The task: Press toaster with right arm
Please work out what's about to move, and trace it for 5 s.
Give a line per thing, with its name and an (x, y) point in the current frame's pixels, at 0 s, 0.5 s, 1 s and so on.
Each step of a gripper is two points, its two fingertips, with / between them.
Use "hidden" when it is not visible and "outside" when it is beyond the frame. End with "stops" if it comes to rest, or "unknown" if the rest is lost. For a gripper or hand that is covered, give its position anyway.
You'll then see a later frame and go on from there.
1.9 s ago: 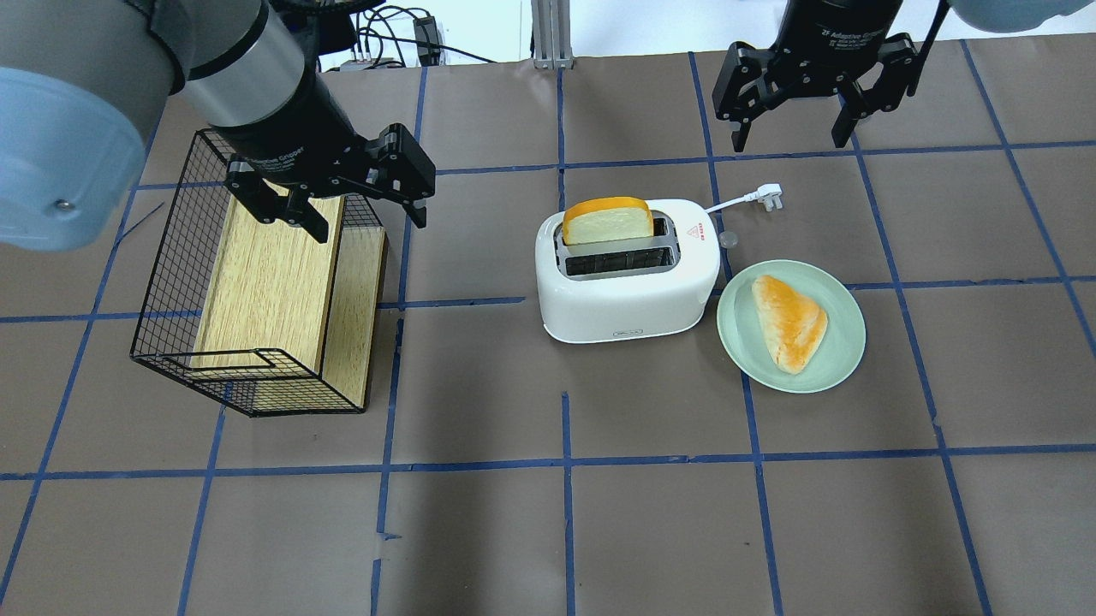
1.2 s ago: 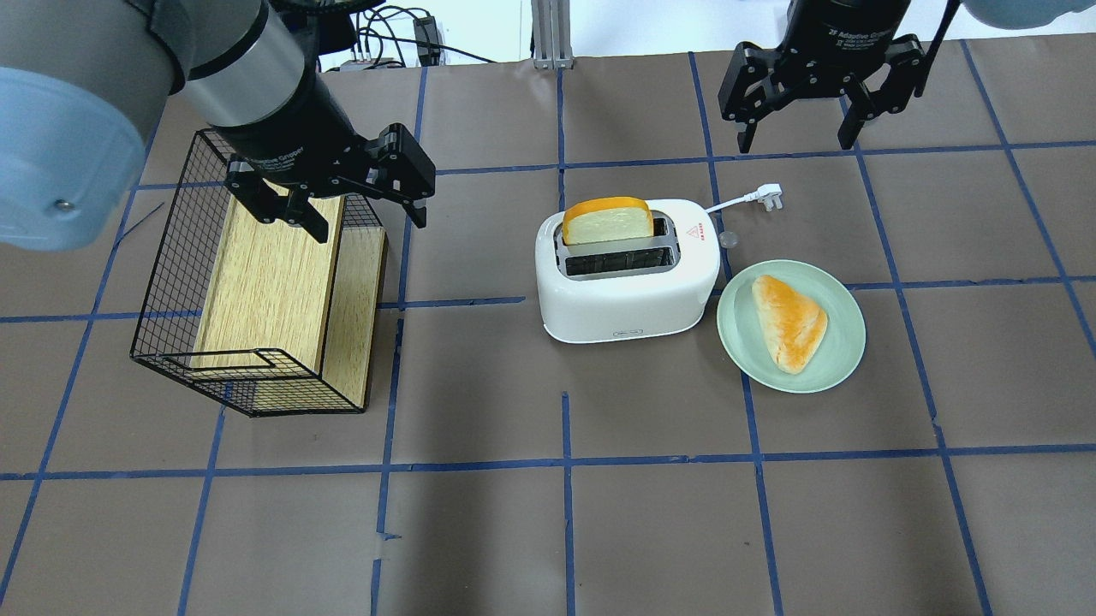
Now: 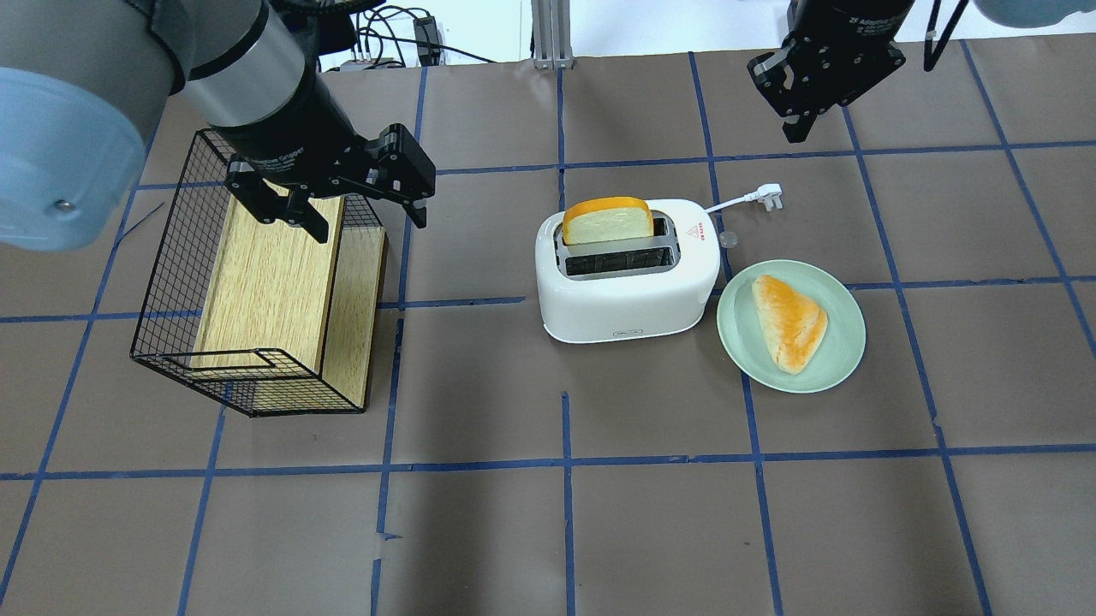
grey toaster lever: (728, 240) (728, 240) (728, 240) (728, 240) (728, 240) (728, 240) (728, 241) (727, 247) (727, 253) (726, 260) (724, 268)
right gripper: (791, 140)/(800, 140) (774, 162)/(781, 165) (754, 193)/(759, 197) (740, 231)/(745, 236) (735, 232)/(740, 238) (731, 234)/(735, 240) (728, 236)/(731, 243) (727, 242)/(731, 249) (727, 247)/(730, 254) (726, 255)/(729, 262) (724, 263)/(728, 270)

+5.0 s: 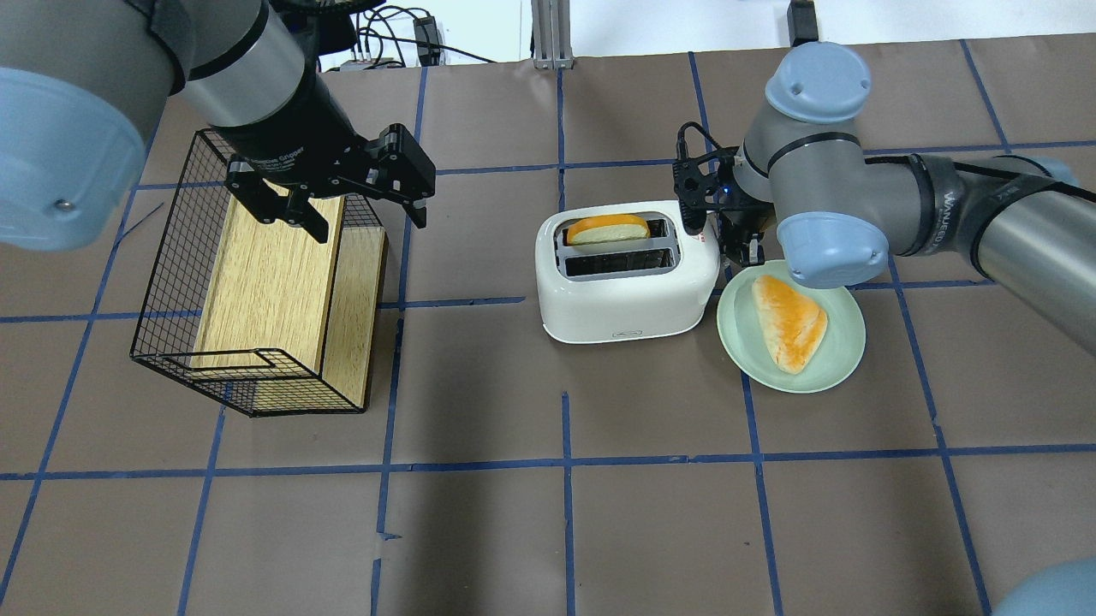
grey toaster lever: (724, 269) (724, 272) (724, 272) (724, 272) (726, 255) (728, 245) stops
right gripper: (724, 264)/(728, 270) (723, 267)/(726, 274) (723, 267)/(726, 274) (723, 267)/(726, 274) (731, 243)/(736, 249) (742, 216)/(748, 220) (760, 182)/(767, 186) (767, 164)/(777, 166) (759, 173)/(791, 169) (757, 189)/(826, 183) (749, 187)/(827, 181)

